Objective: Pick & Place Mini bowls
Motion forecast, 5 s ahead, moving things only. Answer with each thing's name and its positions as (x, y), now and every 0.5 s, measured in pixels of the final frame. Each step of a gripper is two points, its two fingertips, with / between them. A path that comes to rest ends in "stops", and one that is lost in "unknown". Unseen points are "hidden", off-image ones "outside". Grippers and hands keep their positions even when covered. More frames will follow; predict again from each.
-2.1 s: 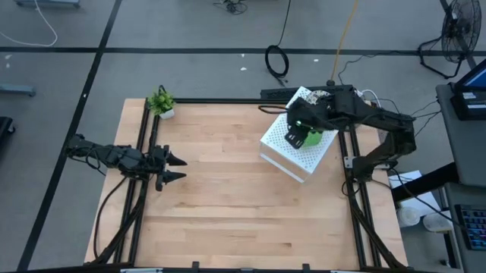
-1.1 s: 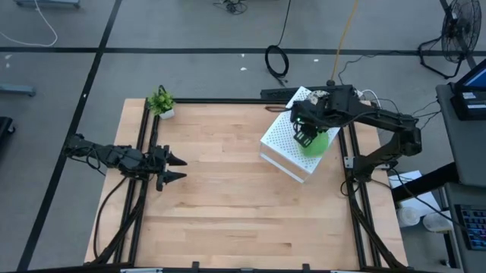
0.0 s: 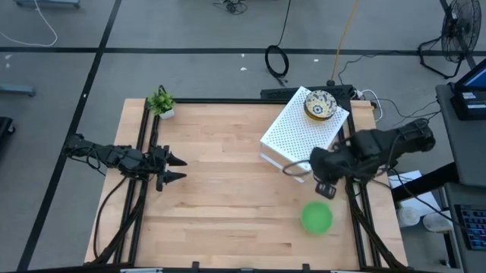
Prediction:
green mini bowl: (317, 218) (313, 223) (313, 223) (309, 230) (298, 215) (300, 170) (305, 143) stops
robot's right gripper: (320, 177)/(321, 176) (321, 204)/(321, 204) (319, 215)/(321, 207) (317, 215)/(317, 214) (295, 217)/(295, 217) (317, 147)/(317, 147) (318, 133)/(318, 133) (312, 132)/(316, 129) (299, 147)/(300, 143) (300, 218)/(300, 218) (315, 210)/(315, 210)

